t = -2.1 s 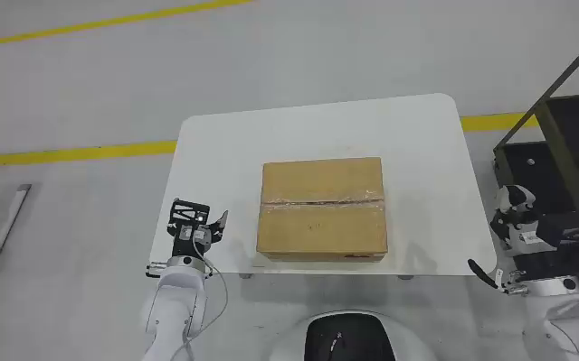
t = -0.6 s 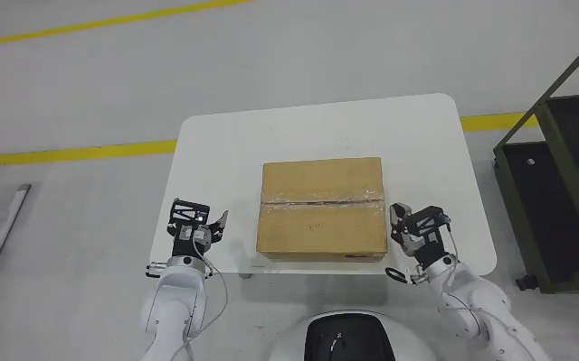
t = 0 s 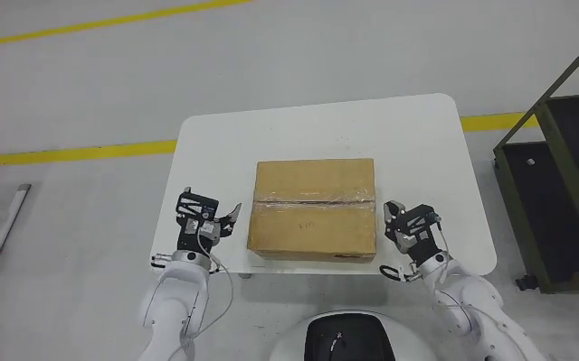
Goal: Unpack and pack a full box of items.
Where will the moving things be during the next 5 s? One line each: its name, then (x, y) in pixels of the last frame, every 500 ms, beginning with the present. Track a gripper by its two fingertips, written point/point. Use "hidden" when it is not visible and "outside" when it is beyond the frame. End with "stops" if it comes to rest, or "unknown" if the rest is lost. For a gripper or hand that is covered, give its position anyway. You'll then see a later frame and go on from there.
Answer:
robot's left gripper: (183, 190)/(243, 206) (222, 178)/(278, 209) (278, 180)/(324, 226) (320, 181)/(352, 233) (325, 179)/(355, 230) (335, 173)/(354, 223) (339, 177)/(351, 211) (345, 193)/(345, 193) (350, 192)/(350, 193) (342, 178)/(357, 211) (351, 193)/(351, 194)
robot's right gripper: (384, 204)/(384, 204) (420, 200)/(420, 199) (433, 201)/(434, 201) (445, 205)/(445, 204) (444, 204)/(444, 204) (446, 203)/(447, 203) (447, 201)/(448, 201) (446, 200)/(446, 200) stops

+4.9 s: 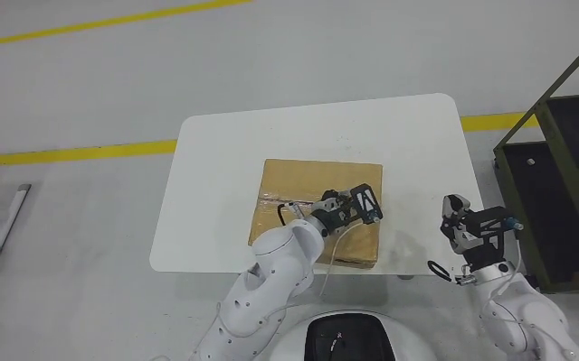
strip of clear packing tape: (313, 199) (289, 193) (238, 190) (222, 196) (211, 195) (208, 191) (208, 187) (204, 181) (204, 188) (219, 205) (230, 210)
robot's left gripper: (349, 191)/(352, 197) (318, 162)/(318, 163) (190, 157)/(191, 157) (161, 173)/(166, 175) (103, 178)/(165, 193) (99, 176)/(167, 184) (109, 168)/(176, 178) (99, 159)/(171, 164) (79, 154)/(155, 157) (146, 137)/(214, 162) (297, 164)/(335, 214)
robot's right gripper: (445, 196)/(445, 196) (446, 194)/(446, 194) (439, 195)/(440, 195) (441, 196)/(441, 196) (442, 197)/(443, 197) (433, 190)/(434, 190) (363, 223)/(363, 223) (364, 221)/(365, 220) (364, 220)/(364, 219) (386, 198)/(387, 197) (441, 194)/(442, 194)

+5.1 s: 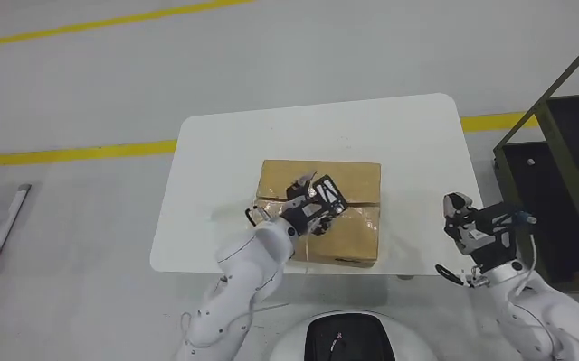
brown cardboard box: (316, 212) (316, 212) (318, 202) (318, 199) (318, 202) (318, 202) (318, 202) (320, 200) (321, 201) stops
robot's left gripper: (305, 167)/(340, 218) (301, 163)/(327, 211) (302, 132)/(323, 180) (309, 69)/(323, 125) (319, 67)/(332, 122) (334, 134)/(350, 190) (322, 151)/(336, 202) (323, 154)/(330, 185) (333, 180)/(333, 180) (334, 149)/(338, 176) (328, 95)/(335, 148)
robot's right gripper: (444, 195)/(445, 195) (451, 196)/(452, 196) (449, 198)/(449, 198) (453, 198)/(453, 198) (459, 196)/(459, 196) (452, 196)/(453, 196) stops

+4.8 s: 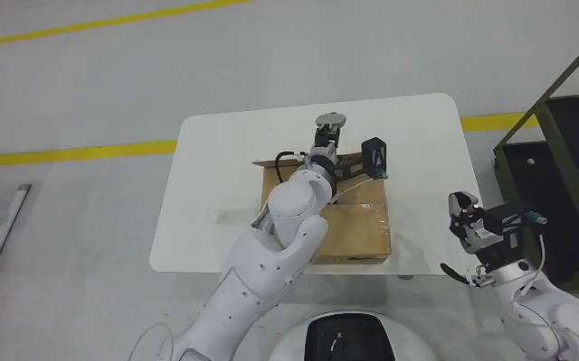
brown cardboard box: (325, 208) (324, 195) stops
robot's left gripper: (333, 110)/(339, 161) (325, 92)/(330, 143) (325, 98)/(329, 147) (312, 102)/(331, 153) (286, 146)/(325, 196) (276, 160)/(321, 210) (251, 160)/(304, 201) (240, 160)/(296, 197) stops
robot's right gripper: (450, 194)/(450, 194) (452, 195)/(452, 195) (450, 195)/(451, 195) (456, 191)/(456, 190) (438, 197)/(439, 197) (428, 210)/(428, 210) (394, 200)/(394, 200) (388, 202)/(388, 201) (380, 197)/(391, 188) (374, 208)/(383, 199) (372, 224)/(379, 212)

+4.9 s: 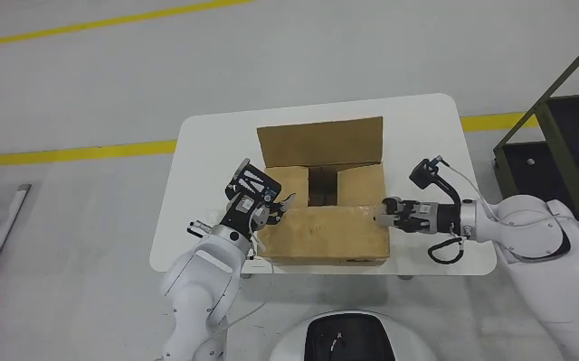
brown cardboard box: (323, 196) (322, 201) (318, 190) (316, 181) (316, 179) (317, 180) (318, 181) (319, 182) (320, 190) (320, 196) (317, 195)
robot's left gripper: (240, 160)/(296, 197) (240, 160)/(296, 197) (240, 160)/(296, 197) (236, 145)/(296, 182) (243, 143)/(301, 182) (256, 153)/(306, 195) (275, 165)/(315, 216) (291, 178)/(324, 235) (278, 177)/(315, 232) (273, 171)/(313, 223) (269, 168)/(312, 219)
robot's right gripper: (373, 221)/(382, 210) (366, 240)/(371, 225) (363, 228)/(363, 227) (374, 193)/(374, 192) (373, 195)/(373, 195) (379, 206)/(380, 205) (377, 221)/(398, 182) (375, 216)/(402, 169) (356, 227)/(356, 226) (353, 236)/(354, 236) (408, 189)/(408, 189)

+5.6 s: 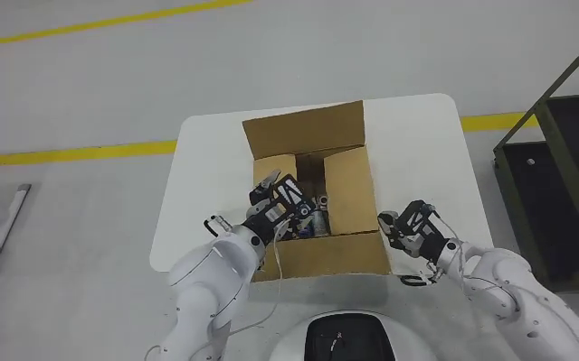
brown cardboard box: (313, 194) (310, 195) (310, 195) (310, 195) (310, 195) (319, 196) (328, 196) stops
small white spray bottle: (318, 218) (311, 220) (309, 220) (309, 220) (309, 220) (313, 219) (323, 220) (328, 220) stops
small tape roll: (323, 201) (321, 203) (321, 203) (321, 203) (321, 203) (327, 203) (334, 204) stops
robot's left gripper: (270, 168)/(312, 219) (271, 170)/(311, 215) (271, 169)/(310, 212) (265, 173)/(302, 212) (265, 180)/(288, 203) (280, 187)/(281, 187) (277, 184)/(287, 188) (237, 166)/(290, 195) (198, 162)/(253, 188) (198, 172)/(247, 198) (201, 153)/(256, 181)
robot's right gripper: (376, 218)/(377, 218) (394, 198)/(394, 197) (387, 190)/(387, 189) (374, 197)/(375, 197) (358, 204)/(359, 203) (369, 191)/(369, 191) (378, 190)/(378, 189) (376, 194)/(376, 194) (374, 195)/(375, 195) (375, 197)/(375, 196) (394, 175)/(394, 175)

